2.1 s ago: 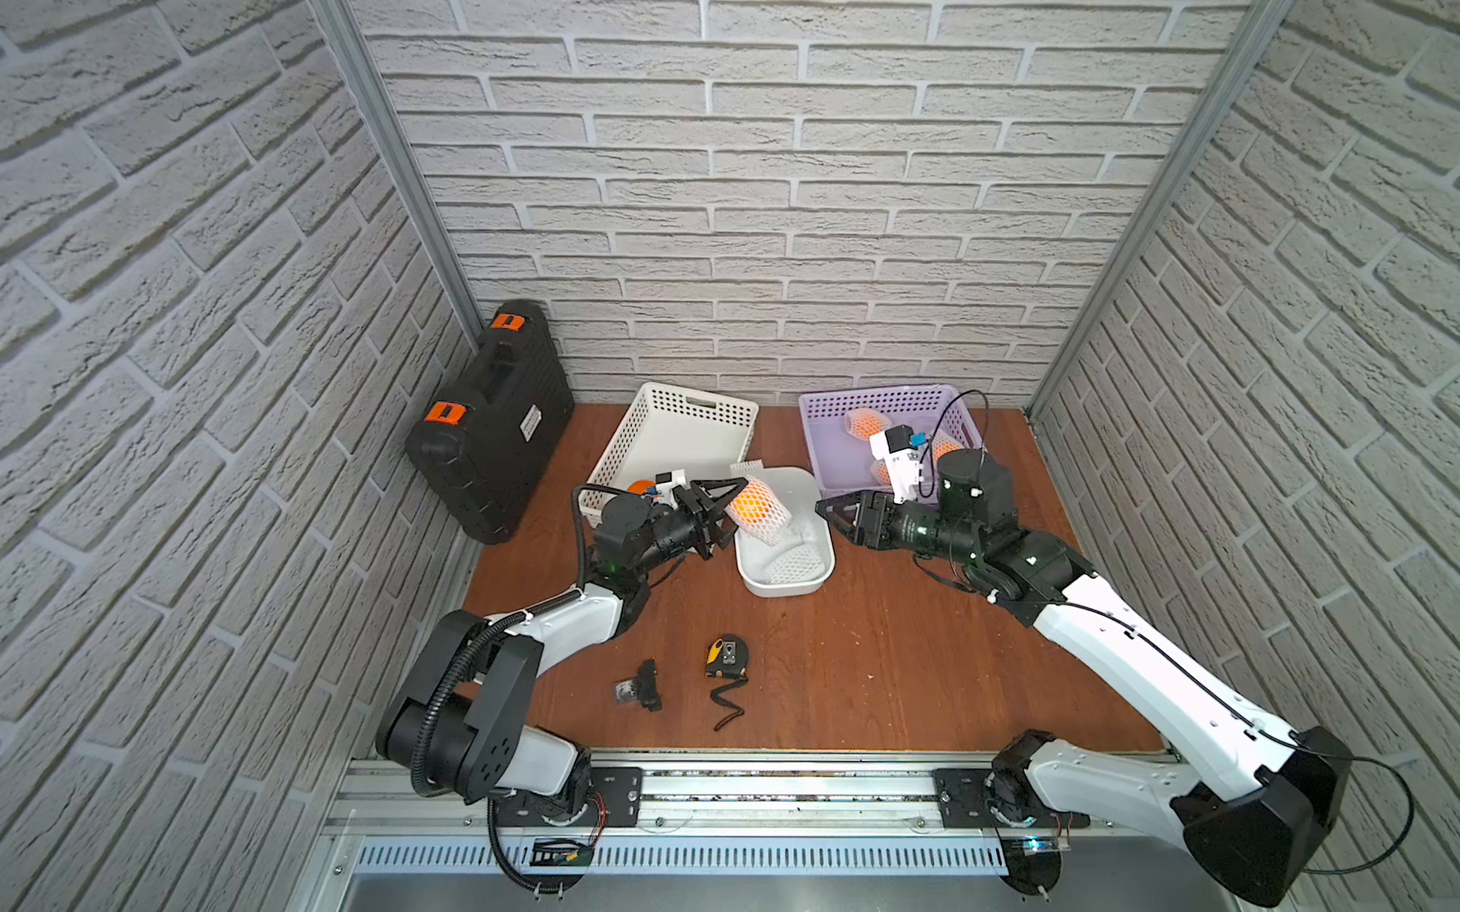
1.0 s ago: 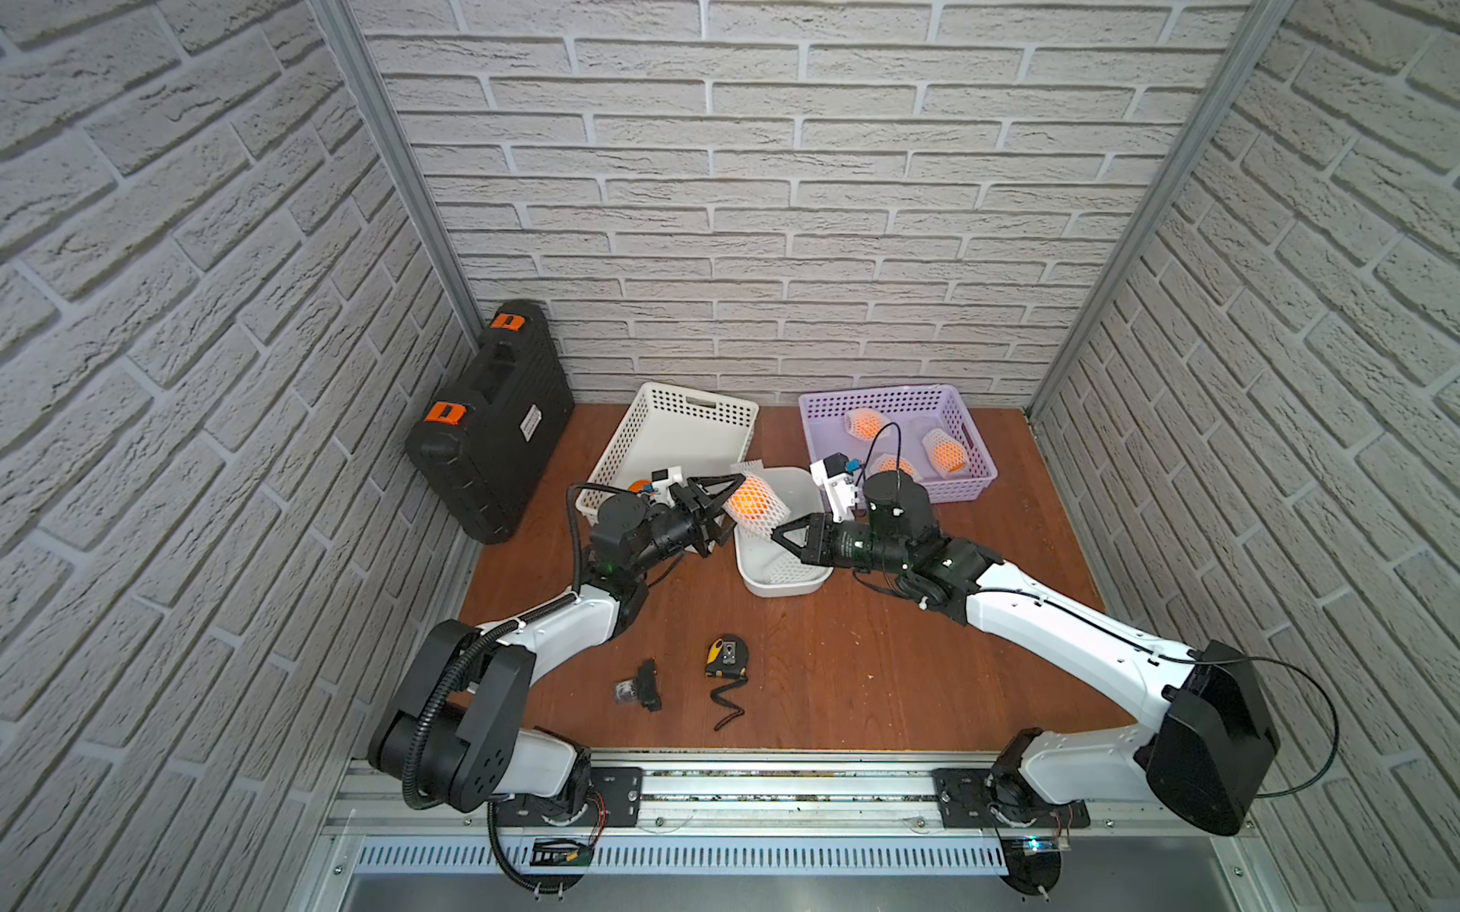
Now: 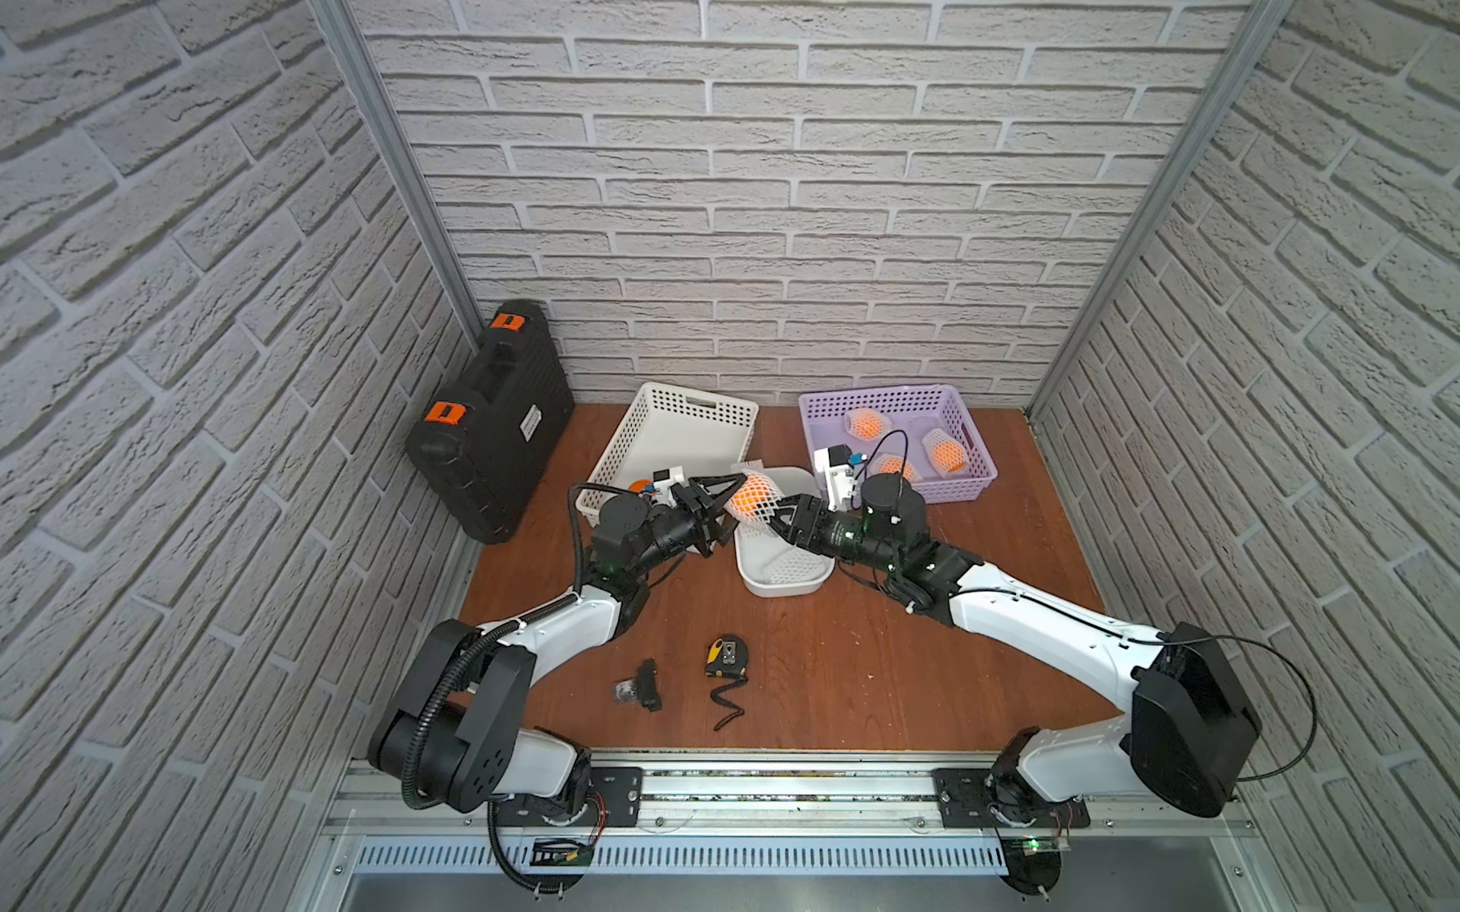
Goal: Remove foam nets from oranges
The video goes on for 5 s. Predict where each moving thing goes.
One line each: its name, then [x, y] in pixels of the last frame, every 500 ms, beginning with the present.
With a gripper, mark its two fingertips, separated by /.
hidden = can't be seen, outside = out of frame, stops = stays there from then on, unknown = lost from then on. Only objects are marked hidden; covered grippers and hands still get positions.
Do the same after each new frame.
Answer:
orange: [753, 497] [758, 498] [764, 499] [772, 503] [780, 513] [805, 522] [842, 529] [866, 536] [871, 538] [871, 535] [845, 529]
robot's left gripper: [750, 502]/[746, 479] [753, 502]/[748, 480] [764, 501]/[760, 479] [762, 509]/[760, 473] [749, 506]/[751, 496] [720, 489]/[722, 483] [765, 492]/[771, 488] [777, 498]/[788, 495] [774, 496]/[819, 490] [785, 489]/[834, 478] [794, 491]/[839, 478]
robot's right gripper: [756, 509]/[769, 516] [748, 502]/[762, 512] [749, 496]/[761, 506] [762, 507]/[777, 513] [766, 520]/[782, 523] [780, 535]/[797, 535] [842, 535]/[862, 534] [850, 544]/[871, 542] [854, 548]/[876, 547] [862, 544]/[884, 542] [867, 544]/[889, 542]

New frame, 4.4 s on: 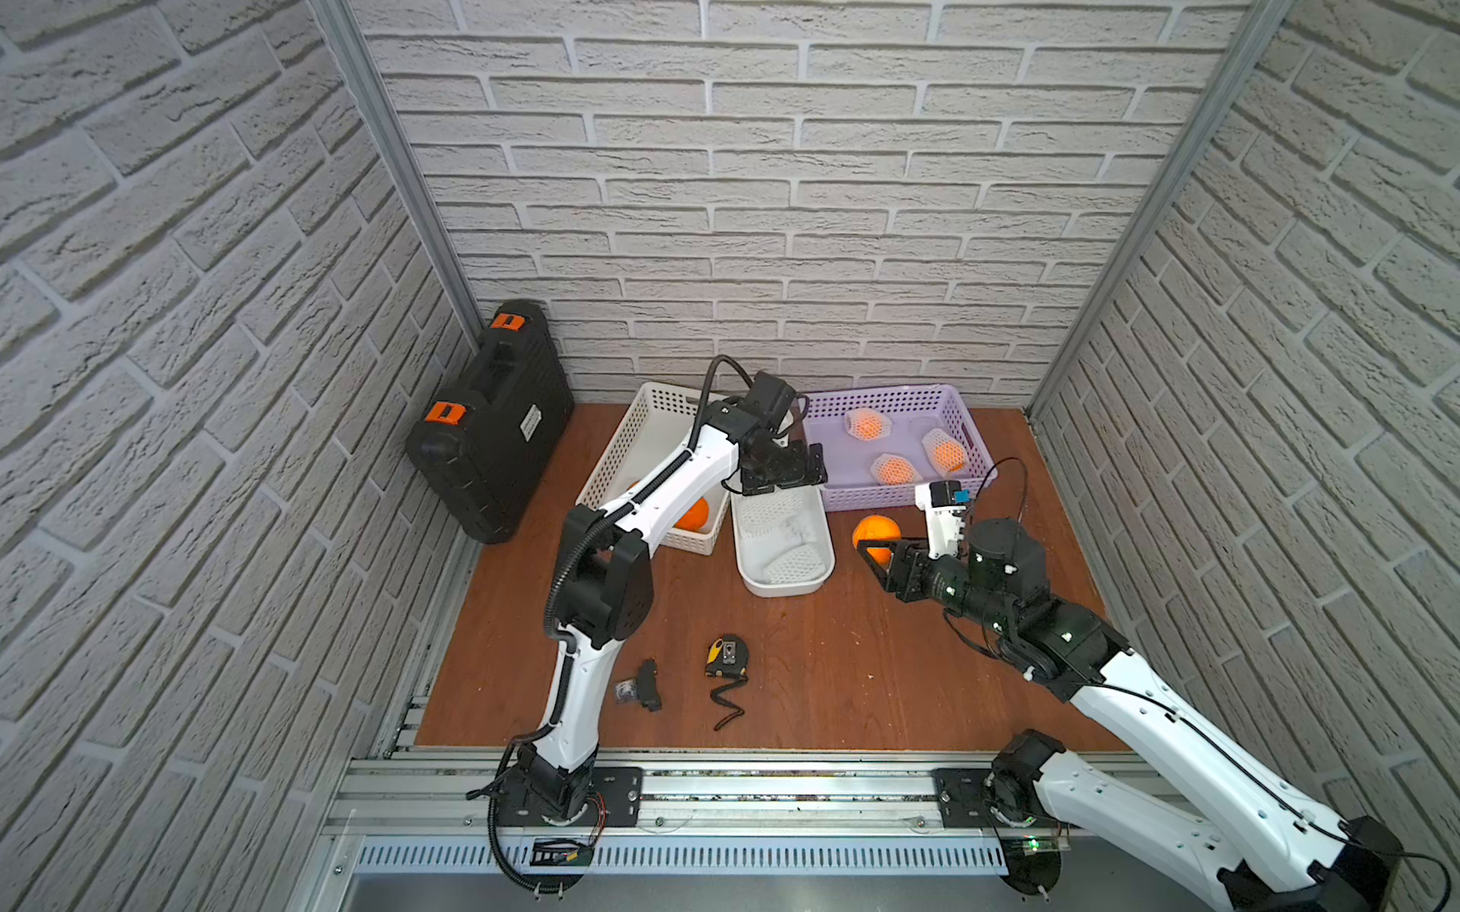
orange: [876, 536] [850, 530] [825, 524] [756, 496] [691, 472] [673, 474] [689, 486] stops
robot's left gripper: [778, 488]/[829, 480] [796, 492]/[841, 477] [718, 436]/[766, 416] [592, 520]/[643, 488] [582, 520]/[634, 486] [587, 520]/[639, 487] [589, 521]/[641, 487] [599, 518]/[650, 486] [628, 514]/[675, 485] [644, 509]/[685, 480] [650, 505]/[689, 477]
robot's right gripper: [860, 544]/[882, 543] [867, 543]/[889, 542] [838, 547]/[860, 545] [731, 498]/[752, 496] [680, 478]/[700, 477] [663, 468]/[693, 463] [693, 463]/[730, 456] [878, 408]/[922, 421] [877, 413]/[921, 421] [856, 429]/[896, 431] [850, 427]/[886, 429]

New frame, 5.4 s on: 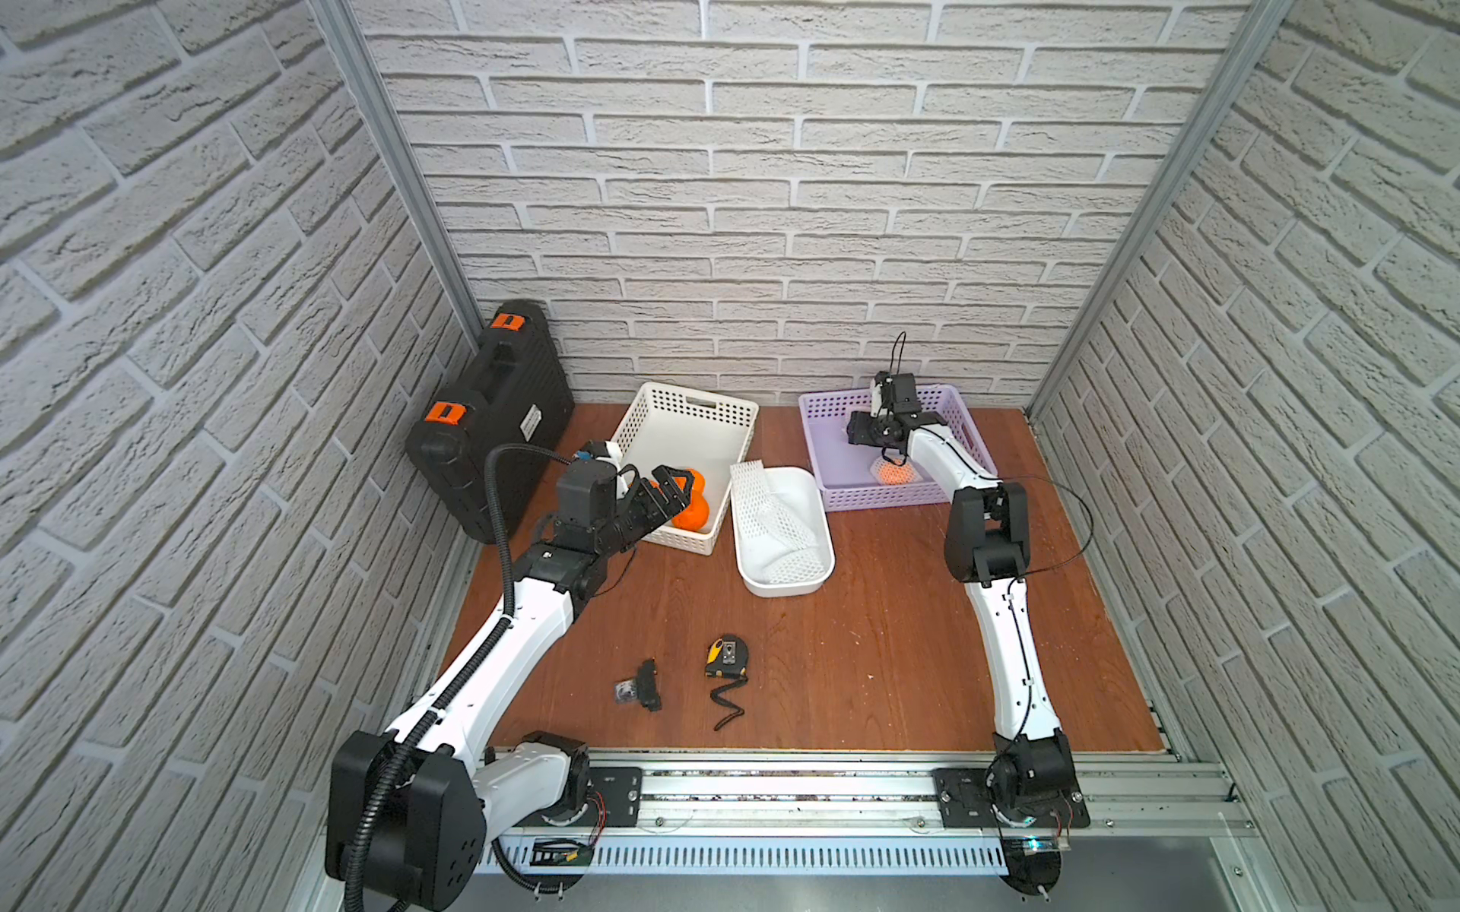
orange: hidden [867, 408] [876, 414] [868, 435] [847, 467] [835, 486] [828, 490] [825, 490] [823, 489] [809, 488] [790, 487]
white foam net: hidden [867, 406] [876, 411] [868, 433] [845, 465] [833, 483] [826, 488] [824, 488] [823, 487] [810, 486] [792, 484]
robot's left gripper: [651, 505]/[690, 476] [651, 504]/[689, 475] [663, 501]/[698, 472] [757, 507]/[785, 475] [808, 502]/[828, 465] [820, 510]/[841, 472] [820, 508]/[835, 479] [826, 513]/[841, 482] [826, 506]/[836, 485] [823, 504]/[832, 486] [784, 487]/[790, 469]
robot's right gripper: [852, 428]/[879, 431] [855, 428]/[880, 431] [863, 429]/[889, 431] [849, 448]/[877, 443] [834, 490]/[861, 479] [805, 518]/[832, 505] [808, 513]/[838, 505] [803, 516]/[834, 511] [799, 519]/[835, 513] [799, 520]/[836, 510] [834, 508]/[864, 498]

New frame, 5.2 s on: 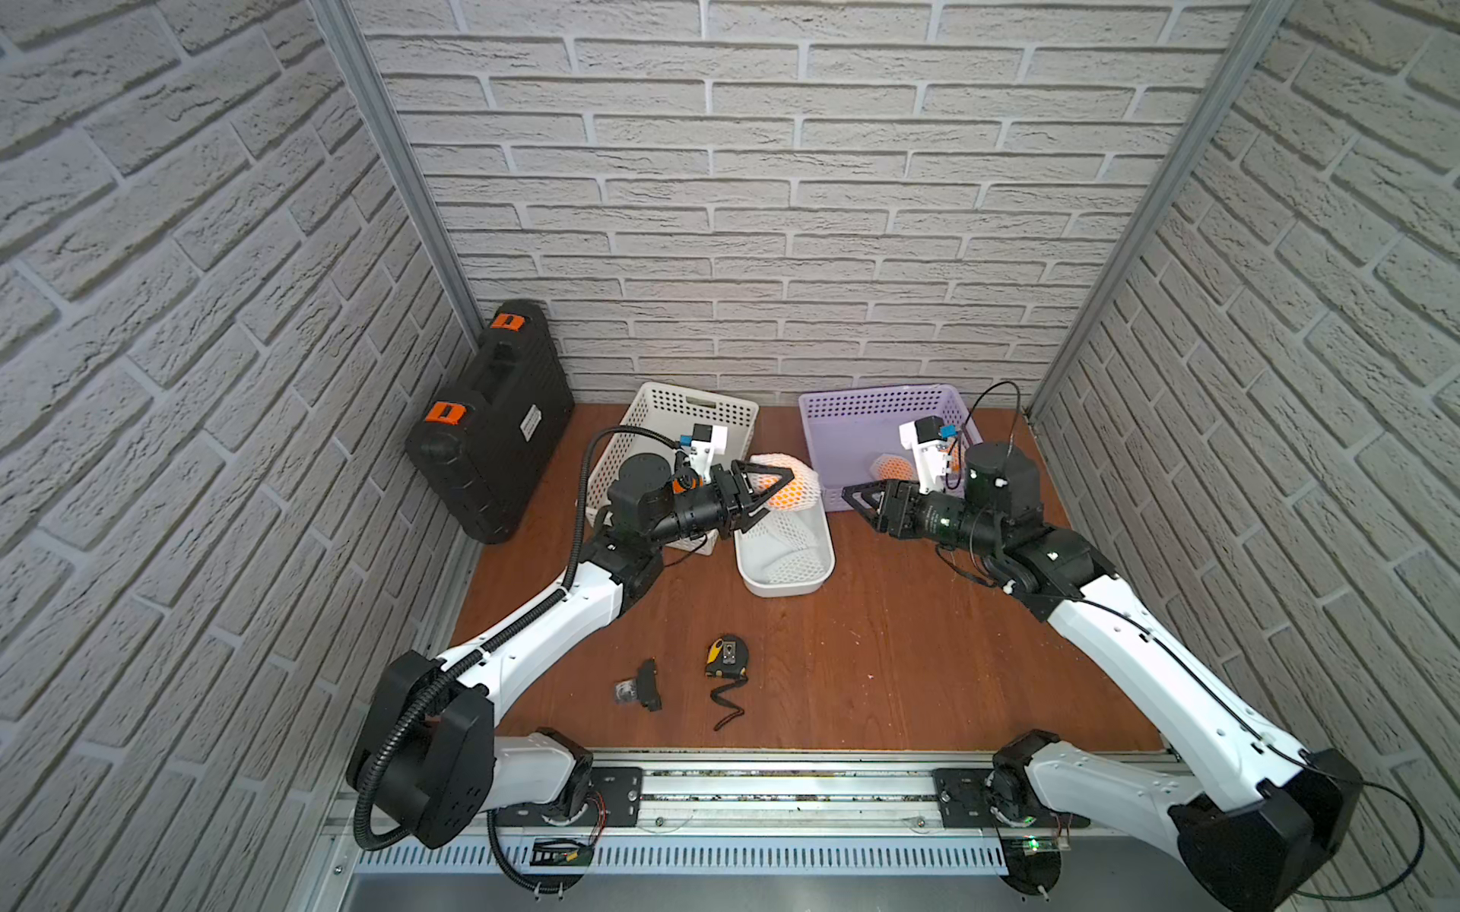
robot's right gripper: [842, 494]/[859, 495] [810, 502]/[813, 504] [814, 506]/[817, 507] [814, 509]/[818, 510] [817, 496]/[824, 497] [825, 498]/[832, 499] [841, 505]/[844, 506] [828, 508]/[830, 508] [821, 496]/[825, 497] [814, 493]/[819, 496] [809, 490]/[816, 496]

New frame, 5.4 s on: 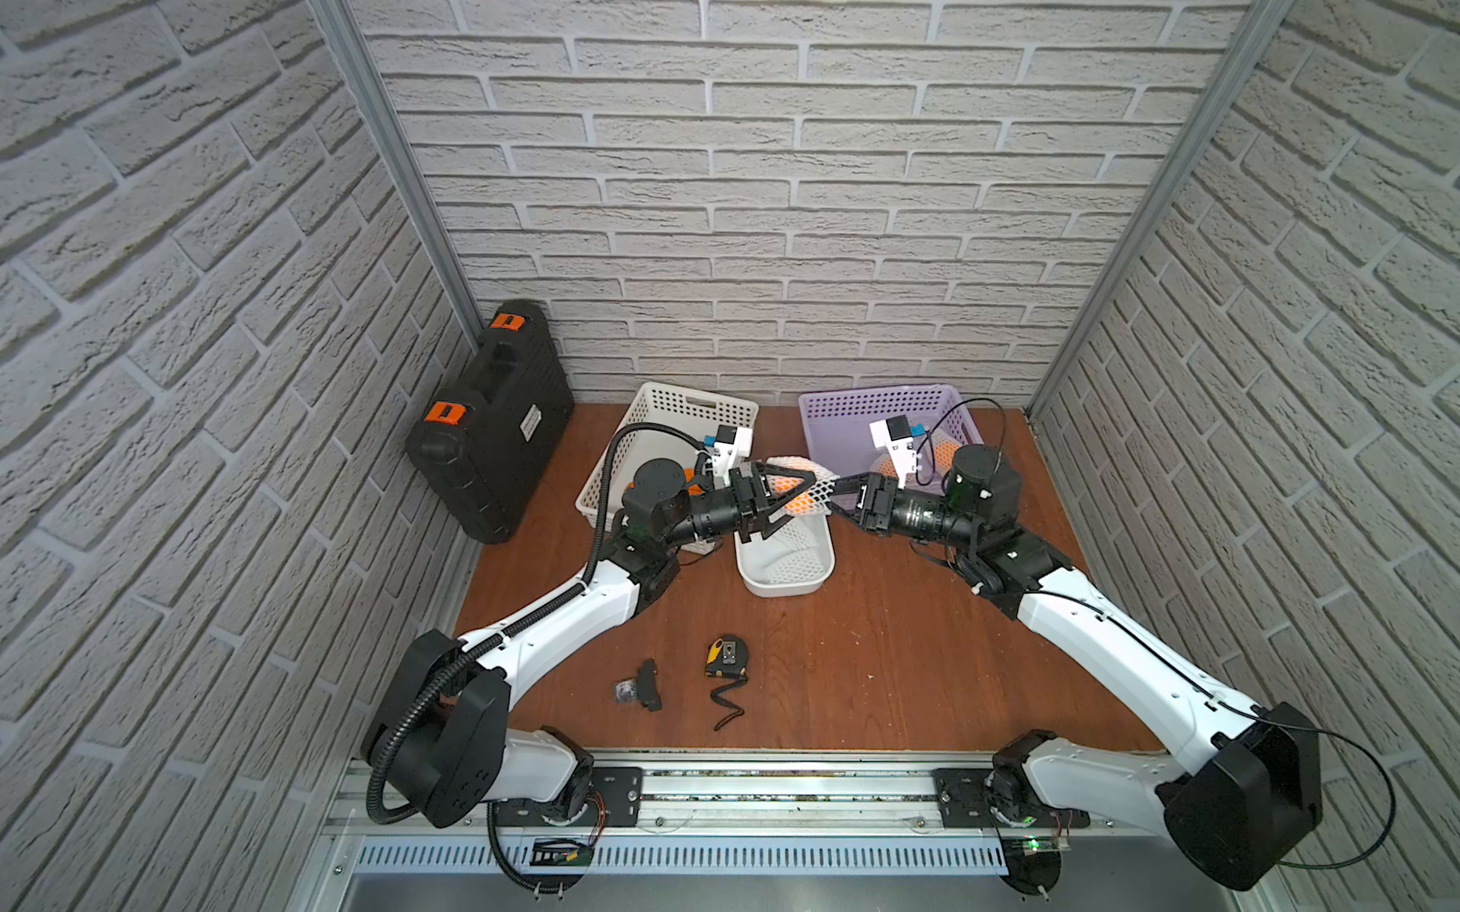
robot's left gripper: [810, 502]/[816, 481] [802, 512]/[815, 486] [793, 514]/[808, 490] [790, 514]/[804, 493] [790, 512]/[803, 493] [792, 510]/[803, 494] [795, 510]/[806, 494] [800, 506]/[812, 491] [795, 517]/[813, 496] [786, 514]/[797, 504] [782, 508]/[785, 505]
robot's right gripper: [809, 491]/[817, 497] [809, 495]/[816, 500] [808, 498]/[815, 503] [802, 507]/[809, 512] [799, 509]/[805, 513] [795, 509]/[803, 515] [795, 509]/[803, 517] [795, 509]/[800, 515] [803, 514]/[810, 519] stops

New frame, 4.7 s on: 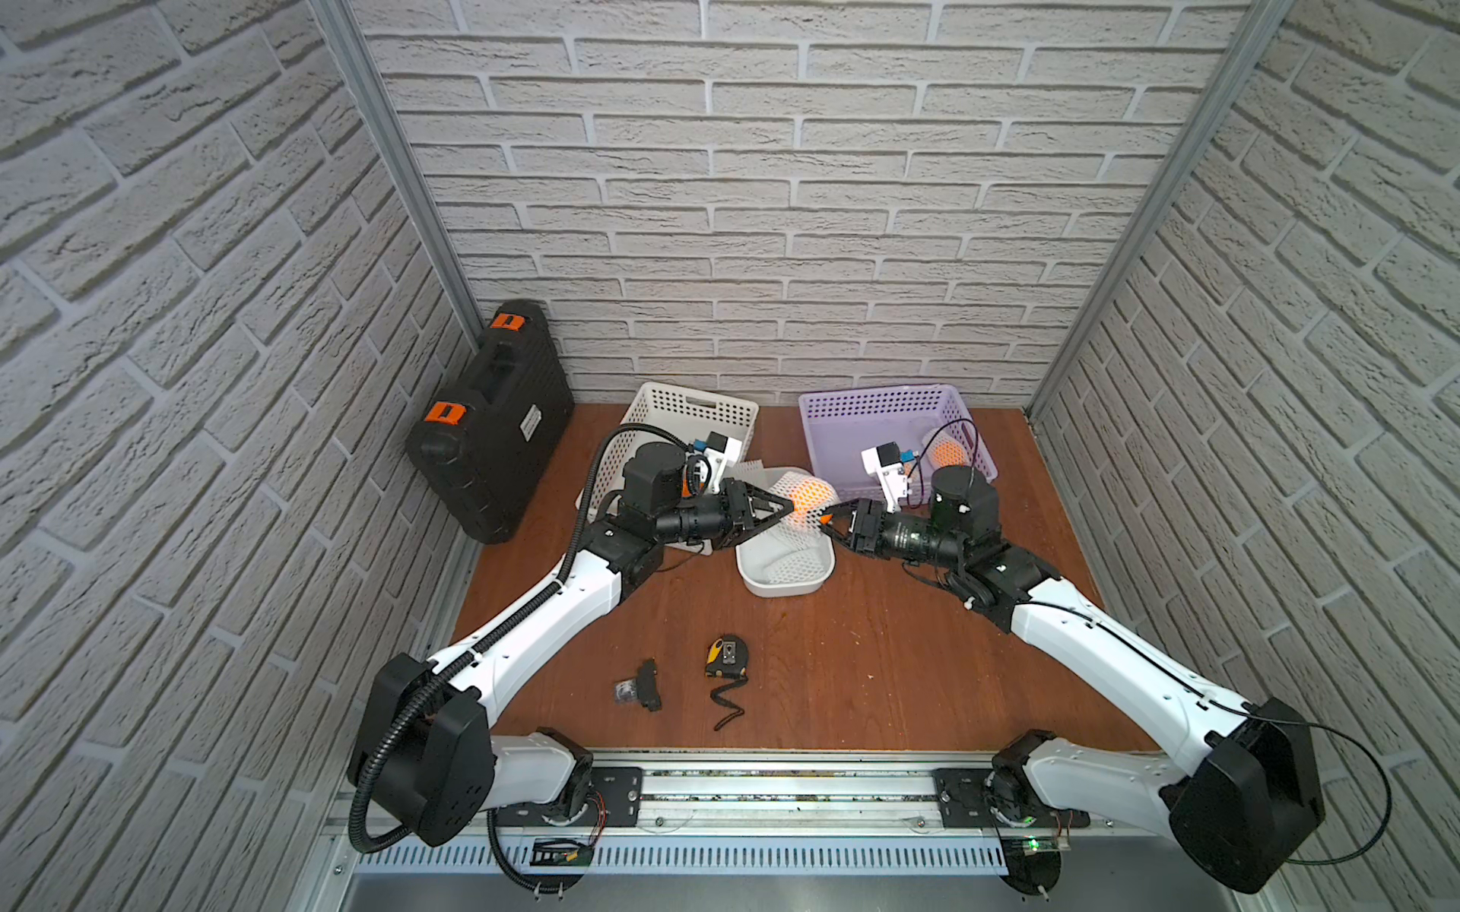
orange: [810, 502] [810, 514] [813, 524] [831, 530] [837, 532] [837, 534] [842, 534] [842, 531] [771, 515] [714, 485] [659, 453]
white foam net: [803, 499] [793, 501] [776, 498] [777, 510] [779, 524] stops
robot's left gripper: [784, 511]/[790, 505] [772, 498]/[775, 496] [758, 489]/[761, 485] [772, 488]/[778, 484] [785, 517]/[792, 515] [770, 521]/[784, 521] [763, 514]/[799, 516] [757, 493]/[809, 492] [643, 488]/[699, 469] [612, 505]/[666, 478] [608, 504]/[660, 473]
robot's right gripper: [807, 518]/[816, 523] [807, 530]/[817, 533] [808, 543]/[818, 545] [829, 545]/[841, 545] [834, 549]/[848, 547] [835, 551]/[848, 549] [838, 550]/[853, 549] [838, 549]/[853, 547] [772, 534]/[787, 534] [697, 485]/[711, 489] [676, 458]/[691, 468]

